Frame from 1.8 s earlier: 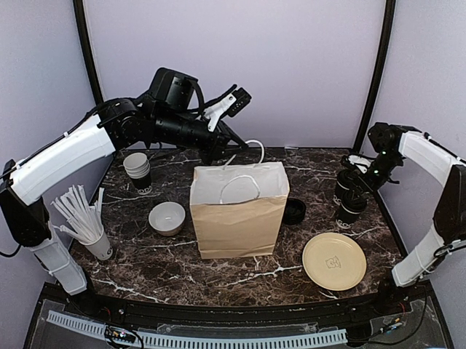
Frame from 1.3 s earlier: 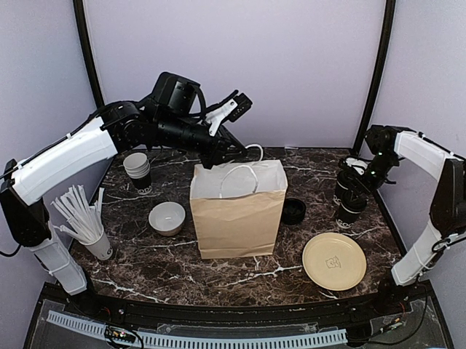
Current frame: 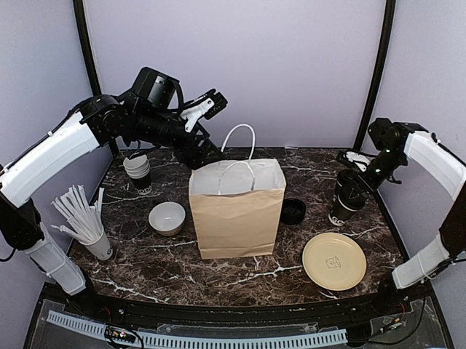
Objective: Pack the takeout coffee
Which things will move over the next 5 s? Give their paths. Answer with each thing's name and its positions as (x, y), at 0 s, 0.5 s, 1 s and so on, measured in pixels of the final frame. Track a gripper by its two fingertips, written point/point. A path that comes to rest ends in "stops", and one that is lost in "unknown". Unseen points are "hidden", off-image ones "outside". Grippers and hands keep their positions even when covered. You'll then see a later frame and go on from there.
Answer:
brown paper bag: (237, 207) (237, 206) (237, 204) (230, 196) (231, 235) (231, 238) (234, 219) (234, 219) (234, 222) (233, 227) (237, 245)
black lidded coffee cup: (346, 206) (331, 183) (316, 161) (300, 120) (298, 121) (302, 128) (290, 149) (264, 201) (251, 210) (248, 222) hidden
cardboard cup carrier: hidden hidden hidden hidden (228, 225) (224, 231) (224, 229) (224, 229) (223, 231) (223, 233) (227, 237)
robot's left gripper: (209, 138)/(223, 158) (229, 149)/(238, 161) (239, 154)/(239, 154) (238, 149)/(239, 149) (246, 208)/(247, 208) (243, 202)/(243, 202) (246, 183)/(246, 183) (241, 173)/(242, 173) (236, 154)/(250, 165) (188, 119)/(210, 129) (186, 154)/(206, 163)
robot's right gripper: (347, 200)/(357, 189) (340, 183)/(347, 172) (327, 156)/(332, 146) (317, 117)/(319, 105) (314, 120)/(318, 108) (325, 128)/(326, 112) (322, 150)/(310, 122) (284, 204)/(274, 173) (258, 224)/(251, 194) (263, 233)/(251, 203) (269, 251)/(252, 226)

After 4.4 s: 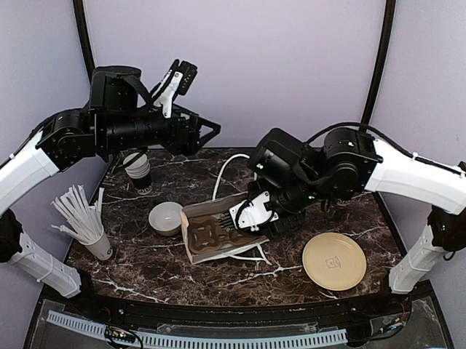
brown paper bag: (233, 225) (237, 246) (236, 239) (236, 238) (235, 237) (235, 235) (232, 227) (227, 217) (220, 212) (217, 216) (215, 214)
robot's left gripper: (198, 118)/(219, 128) (186, 154)/(206, 163) (204, 174)/(220, 183) (213, 185)/(226, 194) (212, 192)/(225, 201) (211, 195)/(223, 204) (209, 194)/(222, 203) (203, 192)/(217, 200) (190, 181)/(204, 188) (188, 182)/(202, 189) (187, 182)/(201, 189)
robot's right gripper: (263, 229)/(252, 200) (272, 253)/(255, 228) (260, 237)/(249, 211) (260, 241)/(250, 216) (252, 234)/(243, 209) (251, 232)/(243, 207) (248, 232)/(240, 207) (242, 227)/(234, 203) (238, 222)/(230, 200) (240, 227)/(232, 206) (239, 224)/(231, 204)

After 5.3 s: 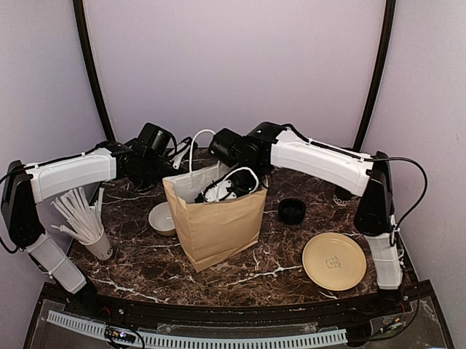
brown paper bag: (215, 214) (216, 214) (226, 217) (235, 201) (242, 191) (246, 198) (247, 202) (245, 197) (243, 195) stops
black lidded coffee cup: hidden hidden hidden (239, 206) (239, 205) (241, 210) (241, 212) (239, 208) (240, 207) (243, 207) (241, 194)
robot's left gripper: (186, 182)/(200, 188) (186, 182)/(200, 189) (182, 178)/(198, 186) (175, 151)/(190, 160) (188, 155)/(199, 164) (209, 166)/(219, 178) (210, 165)/(219, 177) (212, 168)/(221, 180) (210, 167)/(220, 180) (205, 163)/(216, 175) (200, 153)/(212, 166)
robot's right gripper: (238, 224)/(231, 204) (240, 228)/(232, 201) (244, 231)/(235, 202) (249, 219)/(240, 189) (250, 214)/(243, 184) (256, 227)/(249, 198) (253, 228)/(246, 197) (245, 213)/(242, 194) (243, 207)/(242, 196) (241, 207)/(239, 197) (240, 193)/(239, 184)

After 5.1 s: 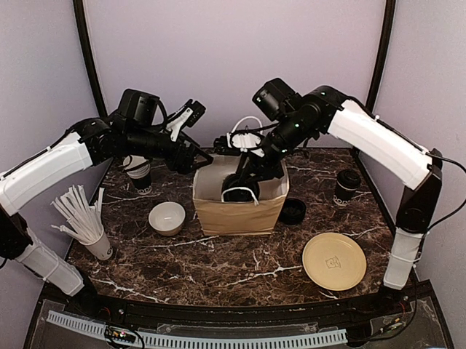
black lidded coffee cup: (240, 190) (240, 157) (240, 123) (267, 136) (303, 188) (299, 229) (294, 244) stops
robot's left gripper: (198, 147)/(211, 160) (189, 128)/(205, 141) (184, 119)/(200, 131) (183, 118)/(199, 129) (182, 124)/(197, 137) (182, 134)/(197, 148) (182, 137)/(197, 150) (183, 139)/(198, 152) (181, 137)/(197, 151) (180, 139)/(197, 153) (180, 143)/(197, 156)
robot's right gripper: (241, 183)/(240, 174) (244, 145)/(244, 137) (249, 112)/(250, 105) (296, 93)/(298, 86) (316, 177)/(317, 172) (300, 224)/(299, 219) (292, 233)/(291, 228) (300, 217)/(301, 206) (305, 204)/(306, 183) (301, 242)/(296, 213) (300, 245)/(294, 221)

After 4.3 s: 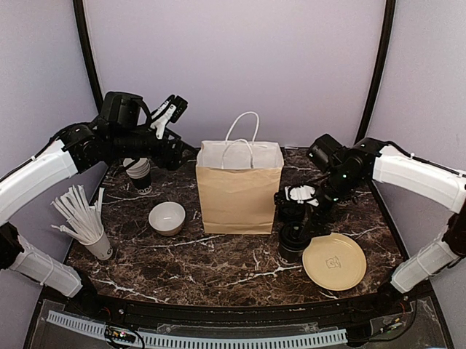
brown paper bag: (239, 187) (239, 187) (239, 187) (239, 187) (239, 187) (239, 187) (239, 189) (236, 197) (235, 205) (238, 209) (247, 224)
black lidded coffee cup: (293, 243) (293, 243) (293, 243) (301, 228) (318, 191) (308, 135) (275, 130) (255, 167) (257, 188) (265, 197) (267, 213)
cardboard cup carrier: hidden hidden hidden hidden hidden hidden hidden (230, 222) (231, 222) (235, 222) (241, 225)
robot's left gripper: (180, 139)/(197, 153) (180, 142)/(197, 155) (180, 143)/(197, 156) (192, 123)/(209, 137) (217, 121)/(228, 131) (234, 130)/(237, 133) (235, 136)/(235, 136) (230, 141)/(231, 141) (214, 131)/(224, 138) (195, 122)/(209, 131) (196, 132)/(210, 139)
robot's right gripper: (301, 238)/(297, 211) (301, 245)/(295, 217) (298, 247)/(292, 225) (304, 235)/(300, 214) (327, 186)/(330, 168) (322, 123)/(330, 107) (274, 130)/(276, 110) (262, 164)/(263, 141) (263, 190)/(261, 165) (271, 201)/(266, 175) (285, 217)/(274, 190)

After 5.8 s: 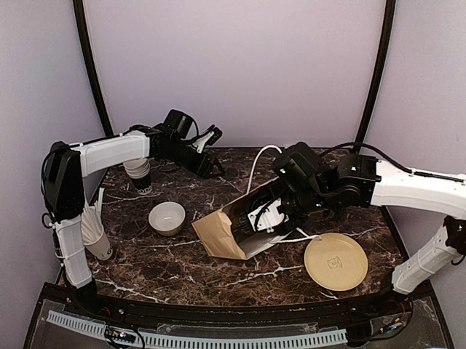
brown paper bag: (249, 221) (250, 222) (251, 221) (251, 221) (251, 221) (245, 210) (235, 203) (235, 210) (233, 210) (238, 209) (244, 210)
robot's left gripper: (212, 168)/(223, 174) (215, 174)/(226, 178) (218, 180)/(227, 184) (221, 184)/(229, 188) (222, 185)/(229, 189) (208, 179)/(217, 182) (189, 162)/(198, 164) stops
robot's right gripper: (270, 223)/(259, 198) (266, 228)/(259, 204) (267, 220)/(261, 196) (262, 225)/(255, 201) (260, 226)/(254, 203) (254, 218)/(248, 196) (245, 210)/(238, 192) (250, 219)/(241, 202) (248, 219)/(241, 203) (249, 220)/(242, 196) (250, 220)/(247, 202)

